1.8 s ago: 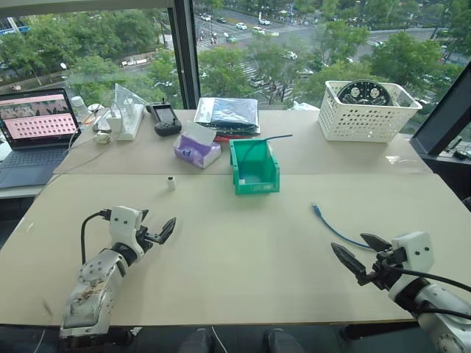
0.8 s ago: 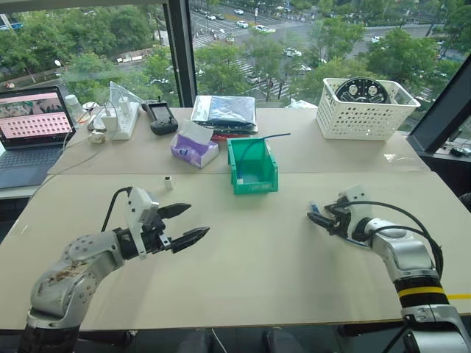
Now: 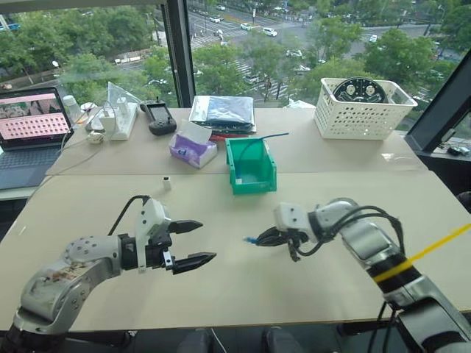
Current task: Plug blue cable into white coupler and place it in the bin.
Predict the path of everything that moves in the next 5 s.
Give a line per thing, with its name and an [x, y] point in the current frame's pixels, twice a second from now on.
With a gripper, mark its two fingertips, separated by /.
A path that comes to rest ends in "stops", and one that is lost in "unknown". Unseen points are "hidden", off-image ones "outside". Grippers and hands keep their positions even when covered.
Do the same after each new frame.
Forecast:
blue cable: [283, 232] [280, 232] [279, 232] [279, 232] [283, 227] [289, 224] [295, 224] [301, 224] [304, 221] [323, 187] [322, 184]
left gripper: [203, 224]/[216, 254] [209, 230]/[219, 264] [228, 228]/[231, 260] [242, 236]/[242, 253] [250, 234]/[251, 240] [258, 228]/[260, 233] [267, 227]/[269, 234] [275, 227]/[277, 234] [277, 226]/[279, 233] [221, 204]/[236, 227] [202, 196]/[215, 210]
right gripper: [255, 244]/[257, 239] [257, 245]/[251, 224] [282, 264]/[286, 235] [298, 268]/[312, 239] [286, 260]/[305, 239] [275, 245]/[292, 238] [273, 226]/[286, 233] [274, 212]/[281, 229] [280, 221]/[281, 227] [297, 188]/[300, 194] [296, 186]/[299, 193]

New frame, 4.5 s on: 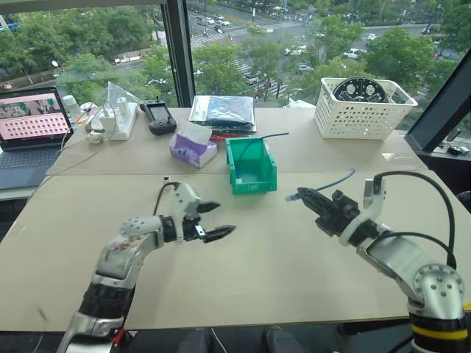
blue cable: [323, 187] [322, 184] [322, 182] [322, 180] [308, 191] [294, 199] [289, 201] [285, 201] [283, 204] [282, 208] [278, 209]
white coupler: [169, 182] hidden hidden hidden [227, 211] [252, 231] [256, 235] [256, 236] [256, 238] [255, 240] [254, 243]
left gripper: [221, 204]/[236, 227] [202, 196]/[215, 210] [183, 187]/[194, 194] [180, 183]/[188, 185] [231, 212]/[238, 216] [256, 233]/[262, 239] [260, 237]/[266, 244] [259, 238]/[265, 245] [259, 240]/[265, 247] [258, 243]/[264, 249] [257, 244]/[263, 251]
right gripper: [297, 188]/[300, 194] [296, 186]/[299, 193] [295, 185]/[298, 192] [295, 184]/[298, 191] [281, 202]/[283, 208] [265, 213]/[267, 219] [260, 216]/[263, 222] [260, 220]/[262, 226] [259, 224]/[261, 230] [258, 227]/[261, 233] [257, 229]/[259, 235]

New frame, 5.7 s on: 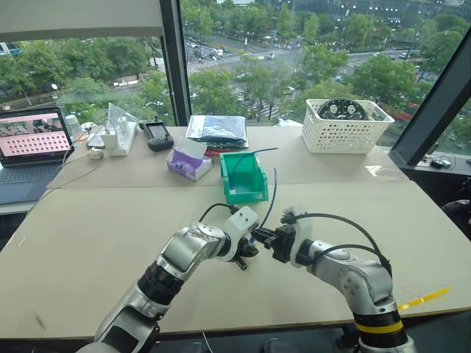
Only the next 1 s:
blue cable: [269, 209] [324, 190] [287, 133]
white coupler: [249, 243] [288, 214] [262, 165]
left gripper: [252, 245]/[258, 252] [245, 220]/[265, 238] [219, 199]/[239, 213]
right gripper: [252, 230]/[253, 235] [299, 201]/[301, 207] [269, 148]/[271, 154]

